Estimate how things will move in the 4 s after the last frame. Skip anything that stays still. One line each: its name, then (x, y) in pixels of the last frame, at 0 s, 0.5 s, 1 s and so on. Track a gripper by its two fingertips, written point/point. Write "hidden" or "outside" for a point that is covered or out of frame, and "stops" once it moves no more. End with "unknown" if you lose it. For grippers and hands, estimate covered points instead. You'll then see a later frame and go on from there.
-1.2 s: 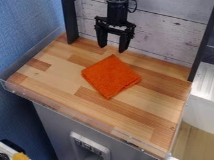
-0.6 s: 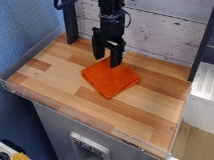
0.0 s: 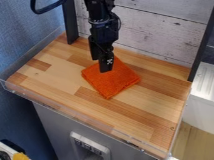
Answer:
orange folded cloth: (111, 76) (111, 76) (111, 76) (111, 76) (111, 76) (111, 76) (111, 76) (109, 78) (107, 82)
black robot gripper: (97, 59)/(106, 71) (100, 55)/(106, 67) (101, 50)/(105, 61) (107, 50)/(110, 59) (116, 56)/(117, 60) (120, 66)/(121, 69) (122, 76)/(122, 79) (122, 81)/(121, 84) (121, 84)/(120, 87)

